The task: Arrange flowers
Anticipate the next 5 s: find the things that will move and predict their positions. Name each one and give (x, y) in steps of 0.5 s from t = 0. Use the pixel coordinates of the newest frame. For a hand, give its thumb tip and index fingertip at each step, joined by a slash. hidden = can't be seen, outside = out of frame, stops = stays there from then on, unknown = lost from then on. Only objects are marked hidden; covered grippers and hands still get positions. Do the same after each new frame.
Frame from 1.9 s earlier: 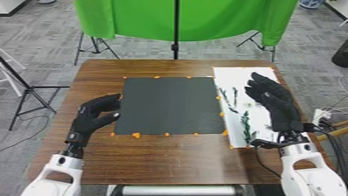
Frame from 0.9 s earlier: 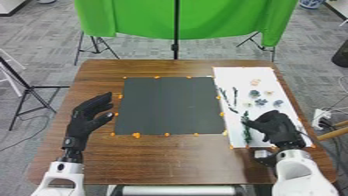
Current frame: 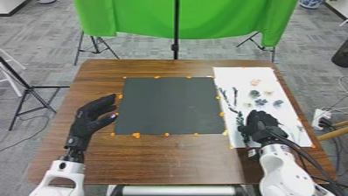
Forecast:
leafy green sprig: (243, 128) (244, 131) (220, 111) (175, 111) (147, 115) (145, 120) stops
left robot hand: (117, 115)/(115, 96) (117, 117)/(116, 97) (107, 105)/(103, 90) (106, 104)/(102, 92) (107, 103)/(103, 91) (110, 101)/(107, 89) (107, 103)/(104, 91) (105, 106)/(101, 94) (102, 107)/(98, 95) (100, 109)/(94, 97) (100, 110)/(94, 98)
right robot hand: (239, 128)/(247, 121) (242, 133)/(247, 124) (217, 108)/(225, 102) (172, 108)/(179, 101) (144, 108)/(151, 100) (140, 109)/(150, 102) (138, 110)/(150, 103) (136, 111)/(149, 104) (157, 108)/(169, 99) (237, 99)/(250, 90) (275, 130)/(289, 123)

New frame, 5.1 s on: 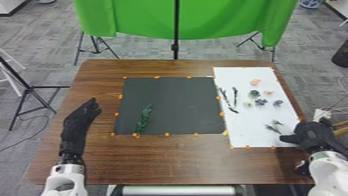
thin branching sprig with buds: (285, 133) (281, 126) (218, 106) (183, 108) (172, 114) (169, 118) stops
left robot hand: (101, 111)/(95, 99) (101, 111)/(95, 99) (104, 112)/(98, 99) (108, 111)/(102, 99) (110, 111)/(104, 99) stops
right robot hand: (280, 138)/(295, 131) (285, 128)/(291, 125) (223, 108)/(229, 104) (185, 110)/(192, 106) (171, 113)/(179, 109) (170, 107)/(182, 103) (172, 117)/(184, 114) (174, 117)/(189, 113) (221, 92)/(237, 84) (225, 89)/(239, 82) (220, 97)/(236, 89)

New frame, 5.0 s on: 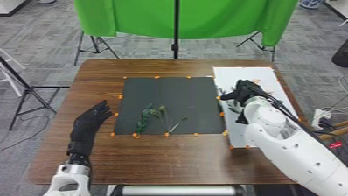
dark forked sprig: (229, 100) (226, 100) (225, 105) (198, 117) (196, 118) (196, 119) (196, 119) (196, 119) (196, 119) hidden hidden
cream white flower: hidden hidden hidden (248, 105) (248, 105) (248, 105) (248, 105) (248, 105) (232, 95) (167, 95) (130, 104)
left robot hand: (112, 113)/(106, 101) (113, 113)/(107, 101) (114, 114)/(108, 101) (114, 114)/(109, 101) (115, 114)/(109, 101) (115, 114)/(109, 101) (115, 114)/(110, 101) (115, 114)/(110, 101) (99, 110)/(95, 99) (89, 110)/(83, 100) (89, 110)/(83, 100)
right robot hand: (220, 97)/(236, 89) (221, 102)/(226, 94) (224, 106)/(230, 99) (197, 117)/(202, 109) (195, 122)/(202, 112) (199, 113)/(207, 104) (234, 104)/(241, 95) (246, 107)/(251, 100) (233, 97)/(237, 90) (168, 96)/(170, 89) (132, 105)/(131, 96)

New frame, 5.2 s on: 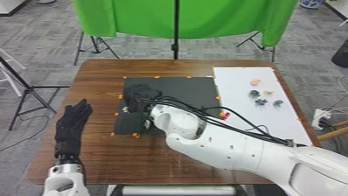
cream white flower: (127, 109) (131, 112) (135, 115) stops
blue flower: (261, 102) (261, 102) (261, 102) (261, 102) (259, 101) (248, 97) (238, 94) hidden hidden hidden hidden
left robot hand: (91, 110)/(85, 100) (93, 111)/(87, 100) (95, 111)/(88, 100) (95, 112)/(88, 101) (94, 113)/(87, 101) (94, 113)/(87, 102) (95, 114)/(87, 102) (95, 113)/(88, 102) (97, 112)/(89, 100) stops
right robot hand: (128, 110)/(126, 100) (140, 93)/(139, 82) (151, 75)/(153, 64) (199, 80)/(204, 70) (256, 95)/(262, 89) (246, 95)/(251, 88) (236, 94)/(240, 87) (182, 89)/(184, 81) (144, 88)/(143, 80) (145, 96)/(144, 87) (145, 97)/(144, 89)

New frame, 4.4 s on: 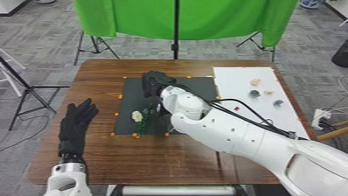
right robot hand: (145, 96)/(144, 87) (145, 97)/(144, 88) (145, 99)/(145, 90) (143, 97)/(146, 90) (147, 100)/(147, 90) (143, 96)/(146, 85) (166, 77)/(169, 66) (253, 65)/(262, 54) (267, 89)/(278, 82) (270, 105)/(278, 100) (261, 100)/(265, 93)

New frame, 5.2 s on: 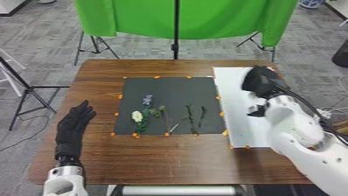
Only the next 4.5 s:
right robot hand: (243, 88)/(246, 81) (174, 95)/(175, 86) (149, 102)/(150, 93) (151, 107)/(153, 97) (159, 96)/(163, 86) (174, 78)/(178, 67) (214, 69)/(222, 59) (249, 83)/(259, 75) (250, 95)/(256, 87) (231, 89)/(235, 81)

